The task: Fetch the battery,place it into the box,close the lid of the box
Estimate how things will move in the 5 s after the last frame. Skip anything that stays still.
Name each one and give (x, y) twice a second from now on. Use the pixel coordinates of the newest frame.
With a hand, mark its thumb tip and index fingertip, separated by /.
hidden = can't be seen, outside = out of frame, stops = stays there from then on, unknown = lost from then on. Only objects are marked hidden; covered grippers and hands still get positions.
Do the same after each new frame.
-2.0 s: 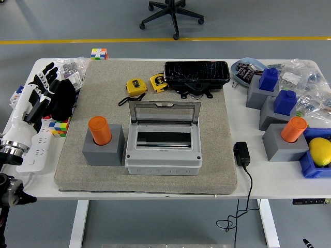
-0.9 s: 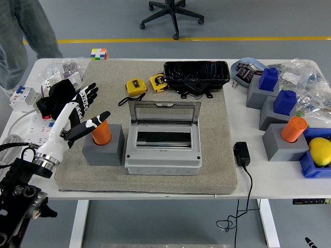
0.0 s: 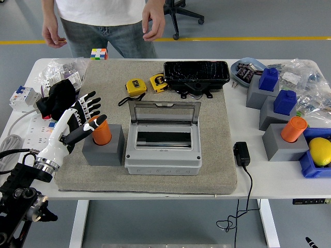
left robot hand: (105, 116)/(95, 92) (105, 118)/(101, 101) (109, 120)/(102, 100) (111, 120)/(103, 101) (114, 123)/(104, 102) (118, 130)/(107, 106) (122, 129)/(110, 106) (123, 129)/(111, 107) (124, 129)/(112, 111) (124, 130)/(112, 119) (124, 131)/(108, 124)
right robot hand: (306, 238)/(324, 247) (307, 239)/(325, 247) (307, 238)/(325, 247) (308, 237)/(325, 247) (309, 237)/(326, 247) (310, 237)/(327, 247) (309, 236)/(327, 247) (310, 235)/(328, 247) stops
human hand on the left: (57, 43)/(66, 43) outside (108, 22)/(109, 27) (113, 27)/(115, 30) (112, 34)/(114, 37) (127, 24)/(128, 28) (129, 27)/(131, 31) (128, 29)/(130, 33) stops
human hand on the right: (145, 31)/(144, 37) (187, 62)/(184, 84) (180, 58)/(184, 83) (179, 71)/(184, 84) (181, 63)/(184, 84) stops

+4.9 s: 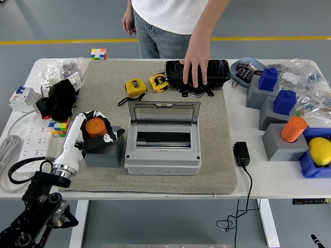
orange cylindrical battery: (98, 132) (94, 135) (94, 133) (92, 124) (90, 105) (121, 111) (162, 131) (170, 138) (169, 133) stops
left robot hand: (124, 131)/(109, 124) (122, 130)/(105, 124) (123, 127)/(106, 121) (122, 118)/(104, 112) (123, 105)/(104, 96) (153, 123)/(141, 109) (190, 147)/(179, 132) (199, 157)/(187, 143) (197, 148)/(185, 137) stops
right robot hand: (312, 235)/(330, 247) (313, 235)/(330, 247) (313, 235)/(330, 247) (313, 235)/(330, 247) (314, 234)/(330, 247) (318, 231)/(330, 247) (322, 229)/(330, 244) stops
human hand on the right: (180, 62)/(185, 83) (180, 66)/(186, 84) (177, 69)/(182, 85) (168, 81)/(170, 102) (164, 90)/(162, 114) (158, 90)/(161, 115) stops

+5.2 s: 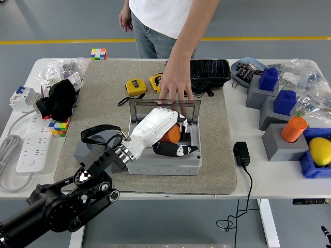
orange cylindrical battery: (167, 134) (166, 136) (167, 135) (166, 134) (168, 137) (173, 142) (177, 143) stops
left robot hand: (197, 148)/(183, 138) (198, 151)/(182, 141) (200, 154)/(184, 139) (199, 152)/(183, 138) (199, 153)/(186, 136) (201, 152)/(194, 126) (206, 142)/(202, 112) (210, 128)/(204, 100) (183, 100)/(175, 78) (157, 87)/(141, 68) (158, 103)/(141, 82)

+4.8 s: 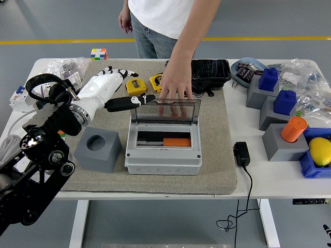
tinted transparent box lid: (164, 111) (164, 111) (165, 115) (165, 118) (164, 119) (164, 120) (165, 121) (165, 126) (165, 136) stops
left robot hand: (155, 97)/(138, 75) (162, 113)/(147, 92) (169, 127)/(155, 108) (173, 134)/(161, 111) (169, 136)/(159, 113) (162, 138)/(153, 115) (158, 139)/(150, 117) (160, 144)/(152, 125) (164, 146)/(152, 129) (163, 115)/(152, 105) (140, 81)/(138, 70)
human hand on the left: (125, 29)/(127, 33) (125, 29)/(127, 33) (115, 9)/(121, 13) outside outside outside outside outside outside outside outside

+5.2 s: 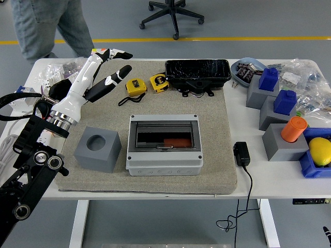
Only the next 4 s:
left robot hand: (130, 67)/(132, 56) (130, 79)/(131, 69) (114, 72)/(114, 61) (92, 71)/(84, 54) (91, 92)/(81, 82) (95, 99)/(83, 88) (96, 95)/(85, 84) (97, 93)/(87, 83) (97, 93)/(88, 83)
right robot hand: (324, 227)/(330, 242) (315, 226)/(330, 240) (312, 226)/(330, 239) (310, 221)/(330, 234) (306, 220)/(327, 238) (305, 224)/(327, 242) (305, 222)/(326, 240) stops

